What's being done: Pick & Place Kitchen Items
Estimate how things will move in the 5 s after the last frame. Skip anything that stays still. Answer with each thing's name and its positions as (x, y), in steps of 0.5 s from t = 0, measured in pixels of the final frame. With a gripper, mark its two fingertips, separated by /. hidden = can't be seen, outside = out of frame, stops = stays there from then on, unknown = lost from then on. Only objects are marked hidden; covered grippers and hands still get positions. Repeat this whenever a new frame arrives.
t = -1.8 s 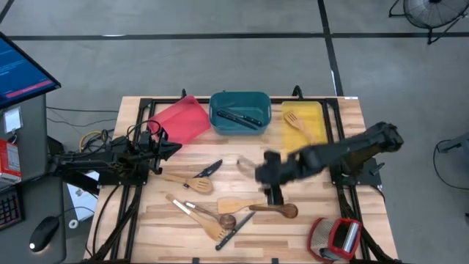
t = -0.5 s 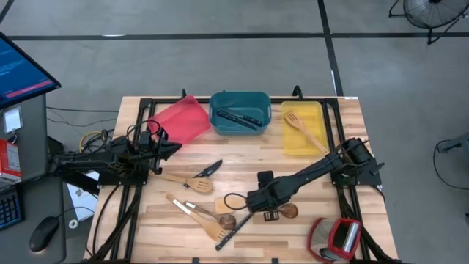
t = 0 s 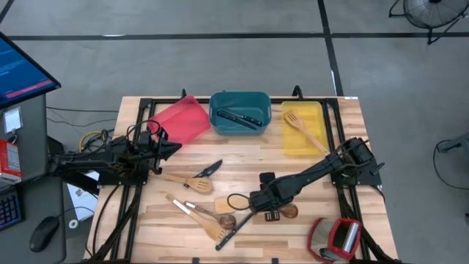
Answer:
flat wooden spatula: (243, 204) (244, 203) (244, 203) (242, 193) (238, 183) (239, 182) (244, 188) stops
robot's right gripper: (264, 203)/(263, 194) (264, 203)/(264, 196) (264, 201)/(263, 194) (262, 192)/(261, 187) (257, 187)/(257, 181) (259, 185)/(260, 180) (264, 190)/(264, 184) stops

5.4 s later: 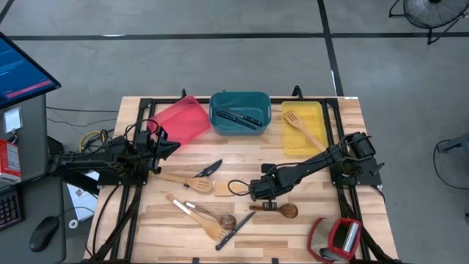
flat wooden spatula: (243, 189) (243, 189) (244, 188) (244, 187) (244, 185) (245, 184) (244, 184) (244, 184) (243, 185) (244, 184) (244, 179)
robot's right gripper: (262, 192)/(262, 187) (262, 191)/(262, 186) (262, 192)/(262, 183) (262, 189)/(262, 184) (263, 187)/(263, 187) (261, 181)/(261, 181) (264, 181)/(266, 175) (264, 191)/(265, 180) (263, 195)/(264, 184) (264, 190)/(265, 186) (266, 183)/(267, 179)

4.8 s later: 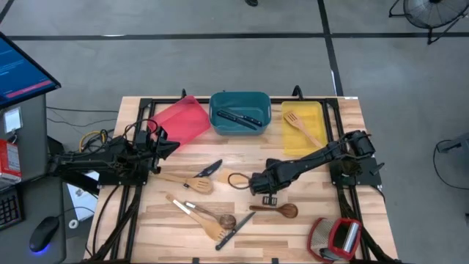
flat wooden spatula: (245, 182) (243, 175) (239, 172) (236, 170) (235, 172) (244, 186) (258, 196) (262, 160) (256, 131) (247, 136) (255, 140)
robot's right gripper: (266, 186)/(266, 182) (266, 181)/(266, 177) (256, 176)/(256, 171) (254, 176)/(253, 171) (252, 183)/(251, 177) (257, 197)/(254, 191) (263, 199)/(259, 193) (274, 172)/(273, 166) (276, 150)/(277, 145) (271, 150)/(271, 145) (261, 157)/(260, 152)

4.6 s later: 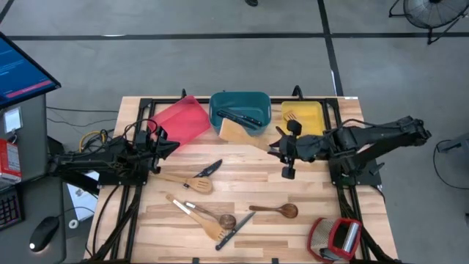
flat wooden spatula: (245, 137) (258, 141) (271, 145) (283, 154) (284, 153) (266, 140) (242, 128) (249, 118) (271, 115) (293, 111) (303, 114)
robot's right gripper: (269, 151)/(270, 146) (261, 158)/(261, 153) (269, 162)/(268, 157) (277, 174)/(275, 169) (280, 179)/(277, 174) (269, 163)/(268, 157) (257, 150)/(257, 145) (259, 136)/(261, 132) (278, 124)/(281, 122) (299, 129)/(303, 126) (315, 136)/(319, 134)

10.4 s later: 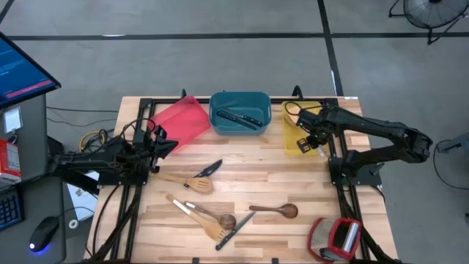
robot's right gripper: (313, 144)/(316, 142) (315, 146)/(318, 144) (315, 146)/(318, 144) (315, 145)/(318, 143) (311, 141)/(320, 136) (296, 132)/(304, 127) (277, 155)/(282, 147) (276, 209)/(278, 198) (278, 221)/(279, 208) (277, 215)/(277, 202) (277, 213)/(278, 203)

